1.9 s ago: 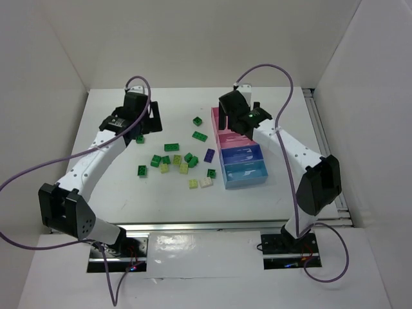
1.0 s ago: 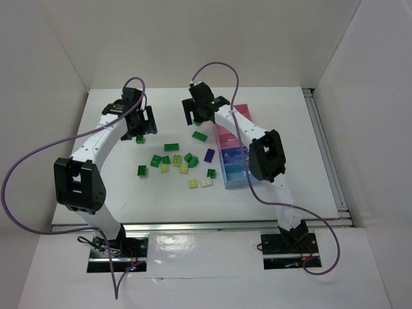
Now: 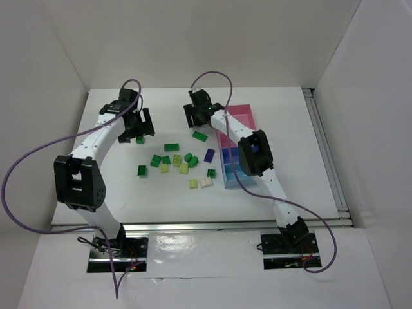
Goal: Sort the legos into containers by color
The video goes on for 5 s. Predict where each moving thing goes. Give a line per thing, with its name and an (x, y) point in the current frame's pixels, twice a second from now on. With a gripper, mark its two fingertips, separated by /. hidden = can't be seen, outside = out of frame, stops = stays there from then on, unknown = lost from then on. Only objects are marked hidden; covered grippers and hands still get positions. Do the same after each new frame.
small green square brick: (140, 139) (140, 139) (140, 139) (140, 139) (140, 139) (157, 134) hidden (228, 117) hidden (239, 119) (239, 119)
robot's left gripper: (130, 141)/(150, 135) (132, 142)/(152, 137) (134, 144)/(153, 139) (132, 144)/(150, 138) (134, 142)/(145, 138) (145, 141)/(149, 140) (208, 112)/(211, 111) (222, 121)/(233, 114) (185, 107)/(198, 100) (135, 128)/(150, 119) (137, 130)/(152, 121)
robot's right gripper: (191, 124)/(204, 121) (190, 121)/(197, 119) (218, 101)/(226, 100) (220, 109)/(238, 109) (218, 109)/(237, 110) (226, 114)/(246, 115) (246, 116)/(267, 120) (252, 121)/(274, 126) (213, 133)/(232, 128) (185, 132)/(201, 123) (188, 140)/(202, 132)

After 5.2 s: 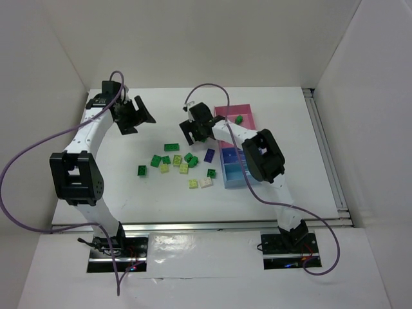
long green brick: (200, 137) hidden hidden (230, 126) (235, 127) stops
green rectangular brick: (142, 171) (142, 171) (142, 171) (142, 171) (141, 171) (155, 156) (184, 131) (220, 116) (225, 128) stops
robot's left gripper: (137, 131)/(152, 122) (139, 132)/(154, 123) (151, 144)/(170, 142) (131, 157)/(151, 152) (132, 170)/(143, 167) (139, 170)/(143, 168) (183, 125)/(187, 125) (220, 111)/(224, 110) (220, 113)/(232, 109) (166, 115)/(179, 109) (158, 130)/(171, 124)
robot's right gripper: (189, 142)/(203, 134) (194, 142)/(199, 139) (213, 108)/(219, 107) (222, 116)/(238, 116) (229, 120)/(246, 119) (232, 118)/(248, 118) (240, 122)/(257, 123) (258, 123)/(276, 128) (244, 133)/(263, 134) (189, 174)/(204, 165) (181, 186)/(195, 178)

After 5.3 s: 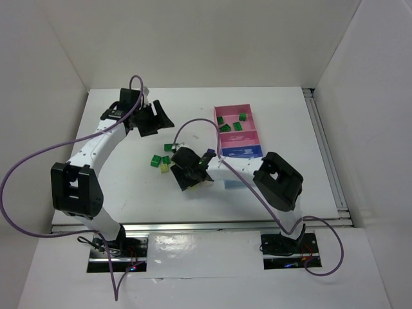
small lime square brick: (193, 183) hidden hidden (239, 159) hidden hidden hidden (245, 158) (245, 158) hidden hidden
robot's left gripper: (157, 132)/(171, 126) (158, 133)/(171, 127) (154, 135)/(170, 129) (154, 136)/(170, 129) (153, 136)/(169, 130) (152, 137)/(168, 131) (152, 138)/(167, 132) (150, 140)/(167, 134) (149, 140)/(166, 134) (149, 141)/(165, 135) (145, 141)/(162, 135)
robot's right gripper: (183, 186)/(195, 179) (187, 187)/(193, 183) (209, 151)/(217, 150) (230, 146)/(243, 146) (201, 161)/(216, 156) (199, 157)/(208, 156) (201, 157)/(214, 158) (204, 152)/(211, 152) (219, 130)/(227, 131) (221, 133)/(237, 135) (186, 149)/(202, 144)

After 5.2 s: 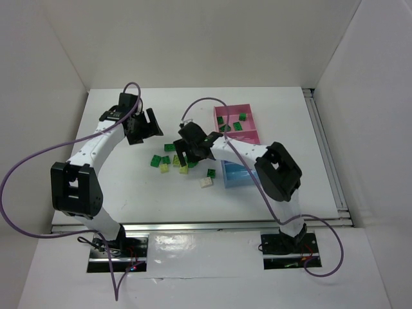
green rectangular brick: (156, 161) (156, 161) (156, 161) (156, 161) (156, 161) (147, 157) (131, 146) (129, 142) hidden hidden hidden
robot's left gripper: (143, 141)/(160, 134) (143, 143)/(159, 136) (144, 143)/(161, 136) (143, 153)/(160, 147) (139, 165)/(156, 160) (147, 164)/(156, 161) (146, 158)/(147, 158) (140, 157)/(148, 154) (136, 155)/(144, 151) stops
robot's right gripper: (183, 162)/(200, 156) (184, 161)/(196, 155) (188, 156)/(195, 153) (216, 119)/(223, 118) (219, 110)/(235, 111) (182, 133)/(197, 128) (176, 151)/(187, 142) (170, 148)/(182, 138) (174, 154)/(186, 145) (170, 147)/(182, 137) (168, 151)/(180, 139)

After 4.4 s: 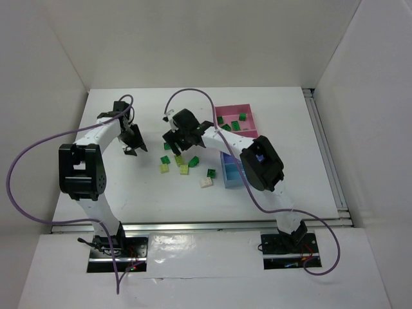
long green brick: (171, 146) (171, 146) (171, 145) hidden hidden (245, 124) stops
robot's left gripper: (136, 154)/(144, 151) (136, 154)/(144, 150) (136, 152)/(144, 149) (136, 151)/(144, 147) (145, 154)/(160, 149) (147, 153)/(164, 149) (147, 151)/(164, 147) (147, 153)/(163, 149) stops
robot's right gripper: (174, 152)/(185, 142) (167, 150)/(179, 138) (168, 148)/(179, 138) (172, 142)/(177, 138) (222, 103)/(229, 103) (228, 116)/(245, 116) (193, 171)/(207, 162) (198, 193)/(214, 184) (196, 194)/(211, 185) (189, 195)/(203, 184) (189, 188)/(200, 178)

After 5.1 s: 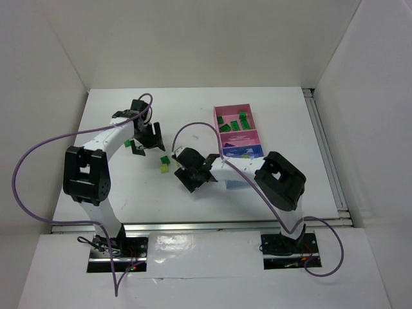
small green square brick: (243, 115) (243, 115) (243, 115) (243, 115) (243, 115) hidden hidden hidden hidden hidden (206, 126)
long green brick: (236, 126) (236, 126) (236, 126) (236, 126) hidden hidden hidden hidden hidden hidden (207, 139)
green rectangular brick: (225, 128) (225, 128) hidden (225, 128) hidden hidden (217, 129) hidden hidden hidden (200, 145)
dark purple brick: (229, 145) (229, 145) hidden (229, 145) hidden (228, 143) (223, 144) (219, 149) (220, 160) (220, 160) hidden
small green square brick: (245, 129) (245, 129) (245, 129) (245, 129) hidden hidden hidden hidden hidden hidden (219, 136)
long green brick: (245, 124) (245, 124) (245, 124) (245, 124) (245, 124) hidden hidden hidden hidden hidden (214, 133)
pink and blue compartment tray: (239, 147) (239, 147) (239, 147) (239, 147) (239, 147) (238, 144) (233, 144) (227, 149) (224, 156) stops
robot's left gripper: (146, 154)/(162, 150) (145, 154)/(162, 150) (147, 151)/(164, 146) (150, 148)/(166, 144) (151, 145)/(167, 140) (146, 144)/(161, 139) (139, 144)/(155, 138) (136, 144)/(152, 137) (137, 144)/(152, 137) (137, 144)/(152, 137) (132, 144)/(148, 137)
robot's right gripper: (190, 187)/(199, 179) (195, 176)/(200, 171) (234, 167)/(242, 166) (237, 171)/(252, 170) (223, 150)/(239, 148) (211, 130)/(226, 129) (196, 128)/(209, 126) (190, 138)/(201, 134) (198, 151)/(209, 145) (188, 170)/(200, 161) (179, 179)/(194, 173)

